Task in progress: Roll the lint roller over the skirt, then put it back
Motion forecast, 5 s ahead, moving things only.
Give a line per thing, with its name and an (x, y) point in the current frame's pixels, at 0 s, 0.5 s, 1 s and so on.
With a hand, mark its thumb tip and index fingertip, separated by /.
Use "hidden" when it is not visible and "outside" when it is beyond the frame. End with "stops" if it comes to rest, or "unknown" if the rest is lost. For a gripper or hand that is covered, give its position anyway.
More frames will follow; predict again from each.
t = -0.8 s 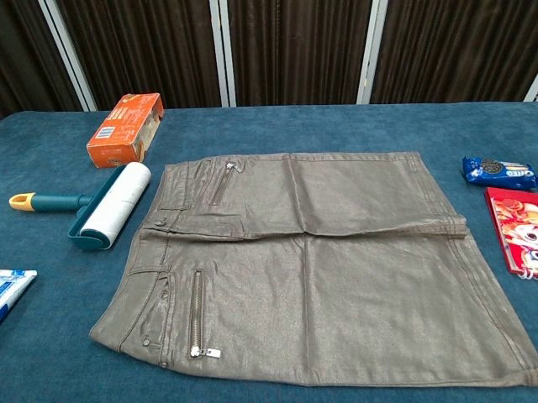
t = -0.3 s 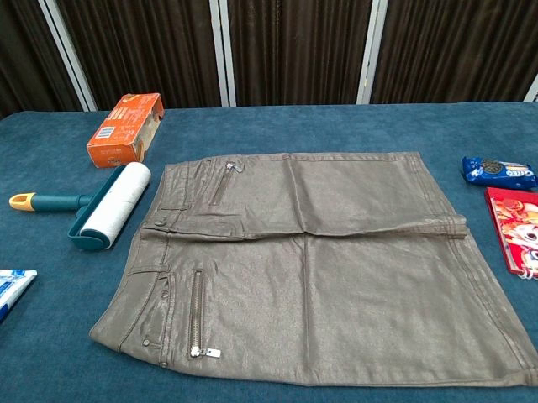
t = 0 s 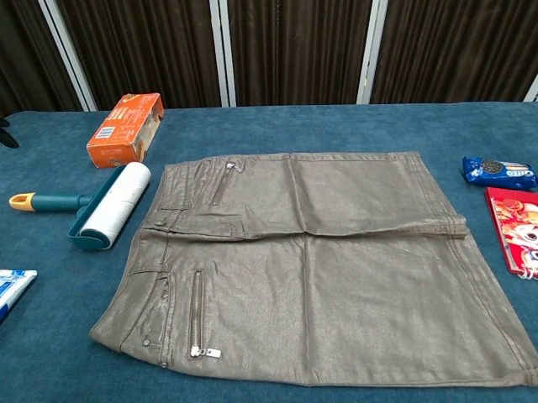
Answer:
teal lint roller with white roll: (95, 205) (95, 205) (97, 205) (99, 205) (130, 181) (165, 172) (214, 204) (275, 228) (320, 242) (306, 235) (243, 210)
five-fingered robot hand: (0, 176)/(18, 146) (50, 204)/(73, 180) (78, 208)/(92, 191) (74, 217)/(89, 196) (102, 185)/(117, 169) (136, 167)/(151, 156) (186, 193)/(203, 182) (244, 215)/(262, 205) (288, 227)/(307, 217) (274, 221)/(293, 210) (214, 197)/(232, 188)

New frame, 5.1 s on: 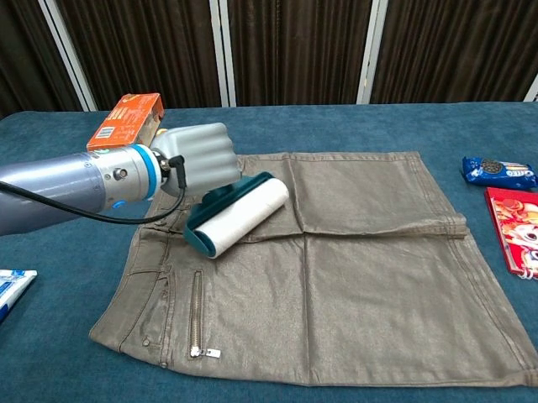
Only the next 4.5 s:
teal lint roller with white roll: (225, 203) (206, 196) (256, 222) (270, 231) (219, 209) (160, 188) (116, 189) (98, 196) (87, 201) (87, 201)
five-fingered robot hand: (196, 191)/(214, 182) (178, 182)/(196, 173) (233, 207)/(251, 197) (248, 217)/(266, 207) (192, 199)/(211, 189) (134, 182)/(155, 171) (85, 184)/(111, 167) (49, 194)/(95, 142) (27, 200)/(85, 127) outside

